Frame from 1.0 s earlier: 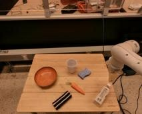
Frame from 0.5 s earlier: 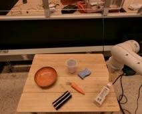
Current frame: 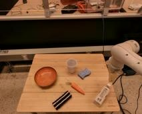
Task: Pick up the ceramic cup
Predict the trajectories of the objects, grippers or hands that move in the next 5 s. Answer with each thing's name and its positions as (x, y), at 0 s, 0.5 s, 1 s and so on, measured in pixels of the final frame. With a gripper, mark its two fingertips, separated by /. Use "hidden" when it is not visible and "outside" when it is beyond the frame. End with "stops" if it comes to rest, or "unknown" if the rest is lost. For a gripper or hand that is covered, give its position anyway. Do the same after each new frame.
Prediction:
robot's right gripper: (109, 82)/(105, 66) (109, 82)/(105, 66) (103, 78)/(98, 62) (99, 75)/(92, 60) (95, 73)/(86, 58) (91, 71)/(82, 58) (87, 71)/(77, 58) (82, 70)/(72, 58) (81, 71)/(71, 59) (80, 71)/(70, 60) (80, 73)/(70, 62)

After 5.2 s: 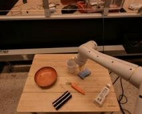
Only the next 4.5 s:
robot's right gripper: (80, 73)/(70, 63) (79, 74)/(69, 64) (79, 75)/(69, 65) (79, 75)/(69, 65) (78, 76)/(68, 66) (78, 76)/(68, 66) (78, 76)/(68, 67) (76, 75)/(69, 69) (73, 71)/(73, 71) (73, 69)/(73, 68)

